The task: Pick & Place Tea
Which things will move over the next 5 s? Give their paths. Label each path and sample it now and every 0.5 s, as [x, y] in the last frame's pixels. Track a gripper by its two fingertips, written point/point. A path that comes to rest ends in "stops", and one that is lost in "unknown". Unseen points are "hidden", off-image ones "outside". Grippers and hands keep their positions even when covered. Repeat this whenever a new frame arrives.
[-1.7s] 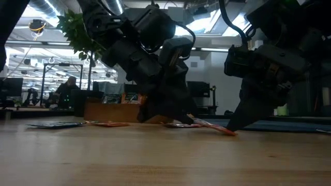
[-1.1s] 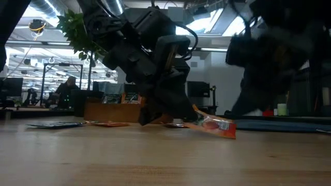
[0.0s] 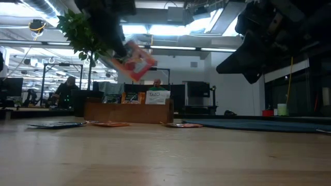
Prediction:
orange tea packet: [131, 61] [128, 72] [125, 83] [124, 93] [125, 95] [128, 98] [130, 103] stops
robot's left gripper: [125, 56]/[125, 56] [123, 53]/[122, 53] [119, 74]/[119, 74] [119, 85]/[119, 85] [121, 85]/[121, 85] [122, 85]/[121, 85] [125, 83]/[123, 84] [126, 71]/[126, 71] [136, 29]/[136, 29] [137, 38]/[137, 38] [139, 33]/[139, 33]
robot's right gripper: [216, 67]/[216, 67] [215, 72]/[215, 72] [215, 73]/[215, 73] [216, 73]/[216, 73] [216, 74]/[216, 74] [216, 75]/[216, 75] [216, 75]/[216, 75] [216, 75]/[216, 75] [219, 57]/[219, 58] [283, 45]/[283, 46] outside

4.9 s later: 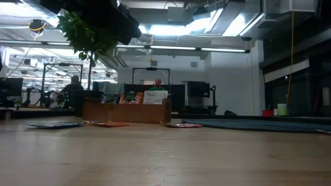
black tea packet: hidden hidden hidden [322, 140] [287, 137] [252, 134] [221, 133] [205, 132] [201, 132] [198, 130] [186, 120]
robot's left gripper: [139, 33]/[139, 33] [139, 33]/[139, 33] [139, 33]/[139, 33] [141, 35]/[141, 35] [145, 41]/[144, 37] [144, 82]/[146, 71] [156, 108]/[163, 95] [172, 108]/[180, 94] [167, 113]/[176, 99] [168, 118]/[177, 106] [170, 117]/[180, 104]
robot's right gripper: outside outside outside outside [292, 133]/[292, 133] [259, 127]/[259, 127] [230, 137]/[230, 137] [213, 129]/[213, 129] [212, 107]/[212, 107] [217, 122]/[217, 122] [209, 133]/[209, 133]

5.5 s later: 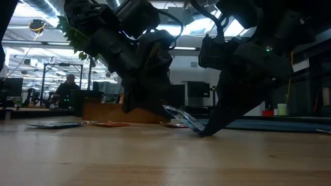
black tea packet: [185, 120] [184, 120] [184, 120] [168, 94] [130, 64] [112, 62] [106, 80] [104, 92] [104, 99] [104, 102] [104, 103]
robot's left gripper: [171, 115]/[178, 106] [174, 112]/[177, 107] [175, 109]/[175, 109] [167, 84]/[167, 84] [123, 56]/[123, 56] [105, 55]/[105, 55] [104, 73]/[104, 73] [103, 86]/[103, 86] [102, 93]/[102, 93] [103, 94]/[103, 94] [108, 93]/[105, 93]
robot's right gripper: [208, 133]/[208, 133] [205, 132]/[205, 132] [201, 129]/[201, 129] [205, 79]/[205, 79] [210, 55]/[210, 56] [216, 61]/[215, 62] [215, 63]/[215, 64] [211, 65]/[211, 66] stops

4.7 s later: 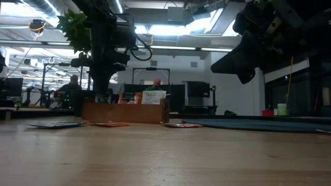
robot's left gripper: [103, 94]/[103, 94] [108, 93]/[105, 93] [117, 82]/[113, 84] [116, 66]/[115, 66] [122, 49]/[122, 49] [131, 47]/[131, 47] [134, 50]/[134, 49] [145, 59]/[145, 58] [145, 78]/[145, 78] stops
robot's right gripper: [211, 65]/[211, 66] [211, 65]/[211, 66] [211, 65]/[211, 66] [211, 65]/[210, 66] [211, 65]/[210, 66] [211, 65]/[210, 66] [206, 86]/[206, 87] [197, 101]/[197, 101] [191, 112]/[191, 113] [187, 120]/[187, 120] [189, 124]/[189, 124]

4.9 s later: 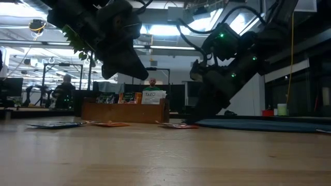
orange tea packet: [178, 126] [180, 127] [181, 127] [180, 127] [178, 127] [179, 126] [180, 125] [180, 123] [176, 104] [151, 72] [127, 65]
orange tea packet: [109, 124] [109, 124] [109, 124] [109, 124] [109, 124] [112, 124] [115, 124] [118, 124] [120, 124] stops
robot's left gripper: [146, 77]/[146, 76] [144, 91]/[148, 85] [147, 118]/[157, 108] [150, 120]/[160, 110] [152, 125]/[163, 115] [159, 126]/[170, 116] [162, 123]/[169, 116] [164, 121]/[167, 118] [167, 104]/[167, 104] [136, 63]/[136, 63] [112, 54]/[112, 54]
robot's right gripper: [188, 123]/[188, 123] [192, 125]/[192, 126] [193, 125]/[193, 125] [190, 122]/[191, 123] [189, 121]/[189, 121] [189, 121]/[189, 121] [188, 119]/[188, 120] [185, 116]/[185, 116] [182, 70]/[182, 70] [183, 58]/[183, 58] [176, 63]/[176, 63]

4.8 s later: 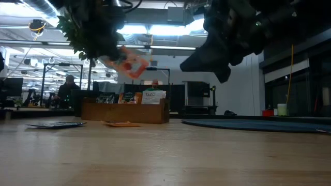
orange tea packet: [127, 62] [127, 70] [127, 79] [125, 86] [123, 93] [123, 99] [125, 103] stops
robot's left gripper: [119, 57]/[119, 57] [115, 51]/[115, 51] [120, 70]/[120, 70] [116, 83]/[116, 83] [117, 85]/[117, 85] [119, 88]/[119, 88] [119, 88]/[118, 89] [121, 83]/[118, 84] [130, 55]/[130, 55] [137, 40]/[137, 40] [135, 33]/[135, 32]
robot's right gripper: [180, 63]/[180, 63] [181, 61]/[181, 61] [196, 64]/[196, 64] [198, 71]/[198, 72] [198, 73]/[198, 74] [199, 74]/[199, 75] [199, 77]/[199, 77] [200, 78]/[200, 79] [200, 75]/[200, 75] [224, 78]/[224, 78] [288, 55]/[287, 55]

